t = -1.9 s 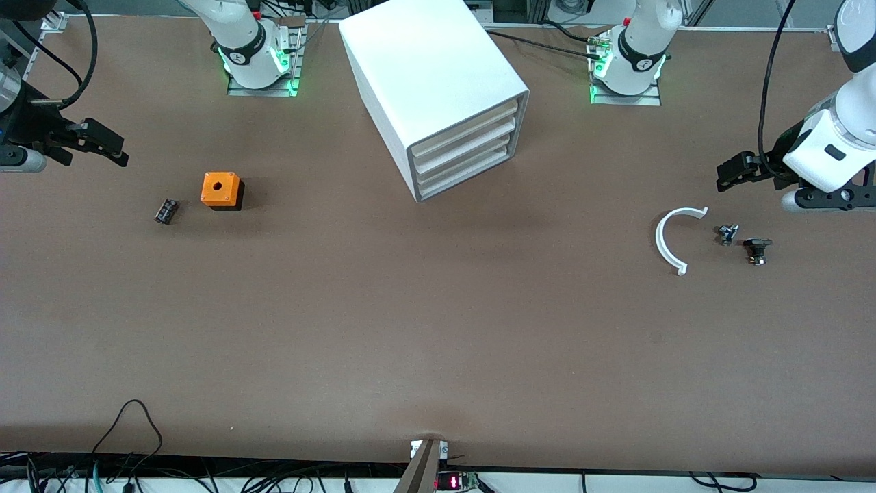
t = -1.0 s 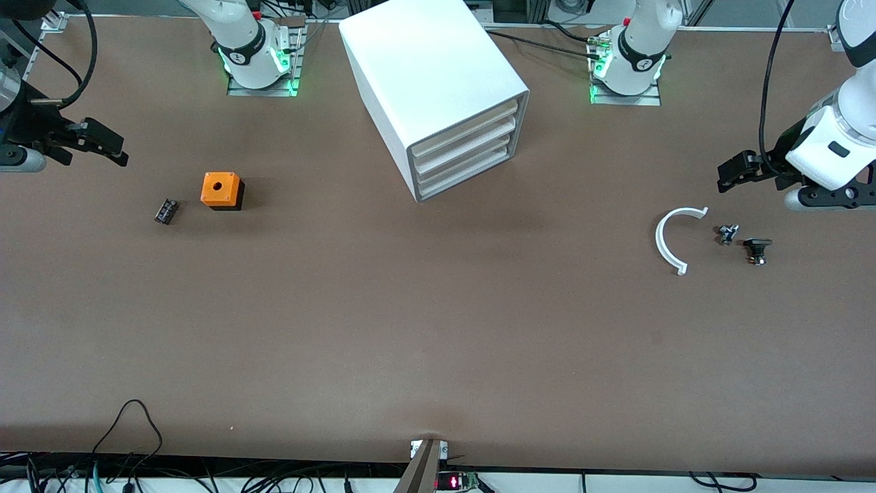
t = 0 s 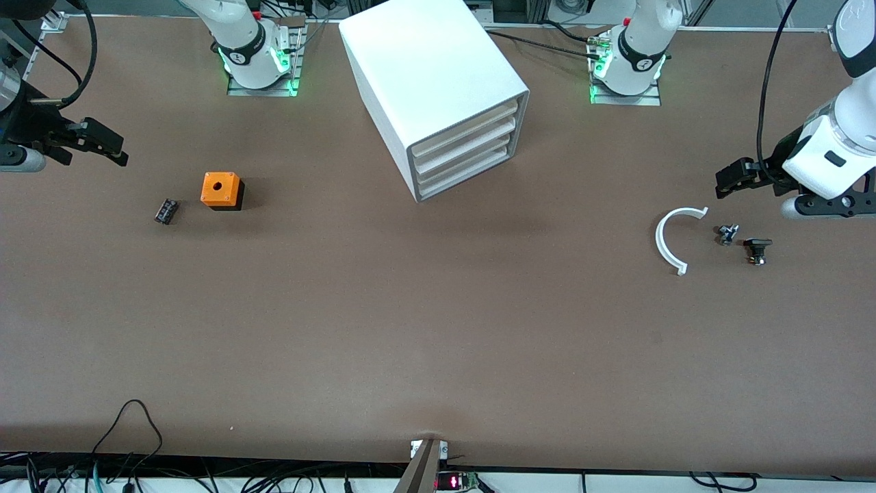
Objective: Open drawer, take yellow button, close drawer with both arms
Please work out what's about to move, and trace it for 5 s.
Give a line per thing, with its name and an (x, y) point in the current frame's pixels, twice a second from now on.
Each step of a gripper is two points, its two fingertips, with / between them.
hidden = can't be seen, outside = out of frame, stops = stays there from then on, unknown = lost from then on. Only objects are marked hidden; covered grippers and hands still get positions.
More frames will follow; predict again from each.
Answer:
white drawer: (465, 122) (465, 122) (465, 122) (465, 122) (465, 122) (465, 122) (465, 122) (468, 127) (471, 134) (478, 146) (485, 156)
yellow button with black body: hidden hidden hidden hidden hidden hidden hidden hidden (464, 137) (473, 152) (482, 168)
robot's left gripper: (719, 193)/(773, 190) (712, 194)/(766, 192) (647, 192)/(694, 196) (550, 158)/(583, 161) (490, 129)/(519, 137) (486, 120)/(513, 131) (482, 114)/(509, 125) (484, 114)/(502, 122) (488, 120)/(496, 124) (520, 164)/(528, 167) (527, 183)/(549, 191)
robot's right gripper: (71, 160)/(123, 162) (71, 160)/(123, 162) (71, 160)/(123, 162) (71, 160)/(123, 161) (71, 160)/(123, 162) (72, 163)/(123, 165) (94, 191)/(144, 191) (101, 201)/(150, 201) (112, 205)/(160, 204) (153, 219)/(197, 212) (219, 249)/(264, 230)

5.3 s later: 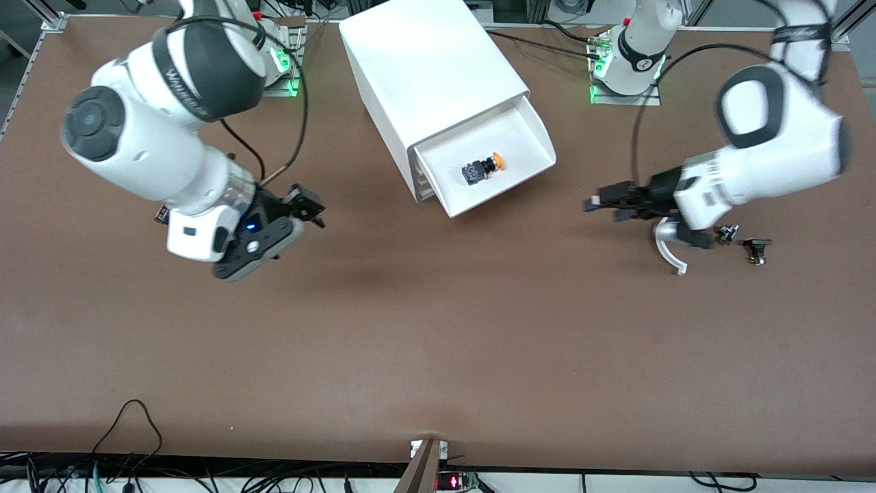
yellow button with black body: (482, 168) (482, 168) (482, 168) (482, 168) (482, 168) (482, 168) (484, 169) (489, 168) (495, 166) (461, 206) (389, 241)
robot's left gripper: (584, 207)/(612, 216) (695, 184)/(738, 195) (729, 176)/(784, 179) (729, 181)/(783, 183) (731, 182)/(786, 183) (733, 182)/(788, 183) (732, 180)/(787, 181) (728, 178)/(783, 178) (728, 178)/(782, 178) (728, 178)/(783, 178) (724, 188)/(779, 188)
robot's right gripper: (275, 254)/(317, 226) (383, 235)/(399, 189) (443, 219)/(437, 175) (467, 210)/(455, 172) (485, 195)/(470, 159) (483, 197)/(468, 164) (481, 198)/(468, 169) (482, 189)/(475, 173) (484, 187)/(478, 171) (446, 221)/(447, 203) (361, 264)/(372, 248)

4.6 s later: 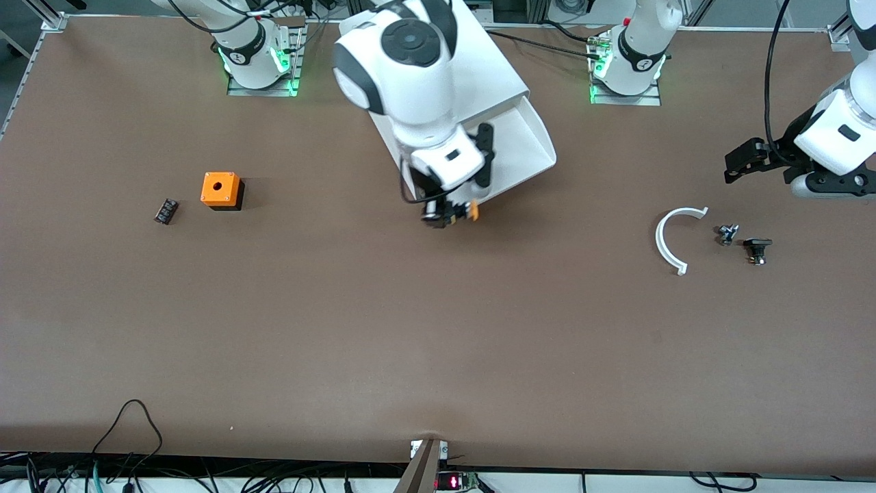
white drawer: (485, 156) (485, 156) (485, 156) (485, 156) (484, 156) (482, 152) (475, 140) (469, 129) (465, 122) stops
yellow button with black body: (456, 212) (376, 246) (296, 280) (247, 270) (210, 253) (198, 248) stops
robot's left gripper: (728, 178)/(783, 178) (722, 191)/(776, 192) (688, 206)/(740, 203) (580, 236)/(622, 226) (531, 225)/(567, 211) (489, 191)/(525, 179) (461, 155)/(497, 145) (467, 157)/(502, 146) (603, 236)/(636, 222) (703, 179)/(752, 166) (709, 193)/(757, 180)
robot's right gripper: (437, 228)/(439, 210) (347, 269)/(359, 254) (268, 284)/(284, 272) (230, 267)/(248, 261) (192, 238)/(209, 237) (185, 237)/(202, 237) (181, 241)/(203, 240) (165, 248)/(205, 246) (161, 251)/(204, 250) (126, 229)/(175, 226) (52, 192)/(104, 193)

